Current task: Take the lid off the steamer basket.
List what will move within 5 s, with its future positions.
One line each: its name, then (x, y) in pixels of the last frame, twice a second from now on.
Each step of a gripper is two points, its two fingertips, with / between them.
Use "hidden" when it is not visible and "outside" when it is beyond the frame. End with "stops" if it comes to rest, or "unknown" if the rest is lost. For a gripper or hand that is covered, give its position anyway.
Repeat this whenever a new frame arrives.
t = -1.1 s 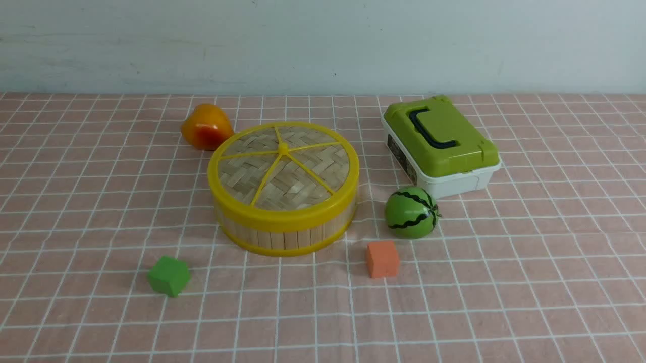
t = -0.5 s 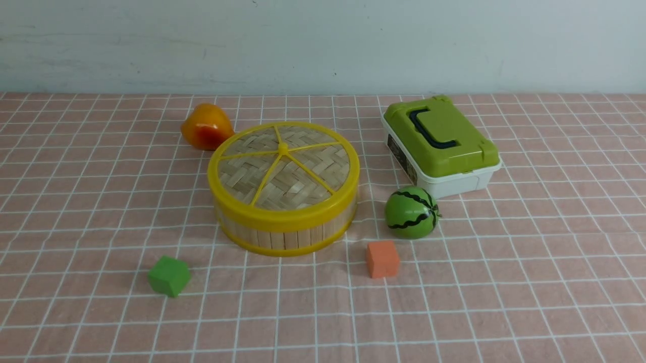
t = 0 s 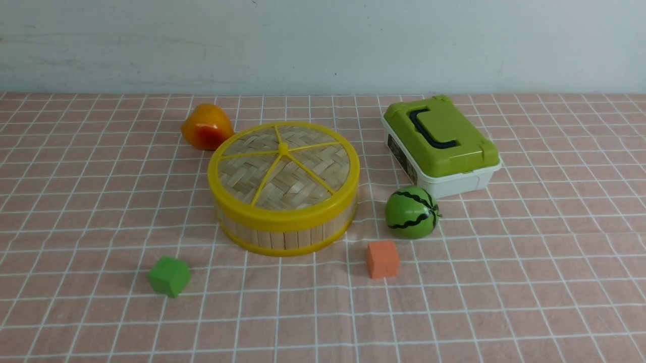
yellow-rimmed woven steamer lid: (284, 168) (284, 168) (284, 168) (284, 168) (284, 168) (284, 168) (284, 168) (284, 168) (267, 172) (215, 182) (164, 193)
robot's left gripper: outside outside outside outside (166, 148)/(166, 148) (237, 132)/(238, 132) (274, 132)/(304, 136) (273, 147)/(299, 151) (278, 144)/(286, 145) (119, 7)/(130, 9) (106, 158)/(115, 157)

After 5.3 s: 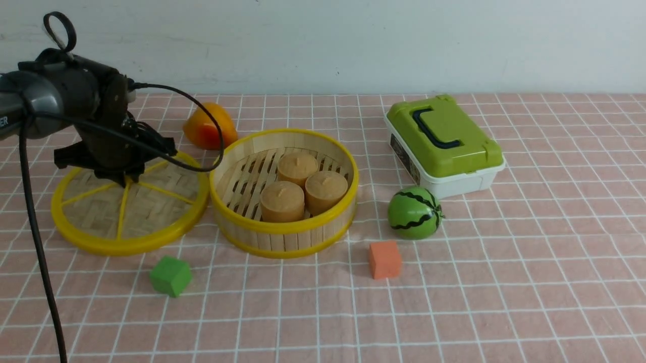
robot's left gripper: (125, 177)/(134, 176) (80, 93)/(123, 89) outside (40, 338)/(40, 338) outside outside outside stops

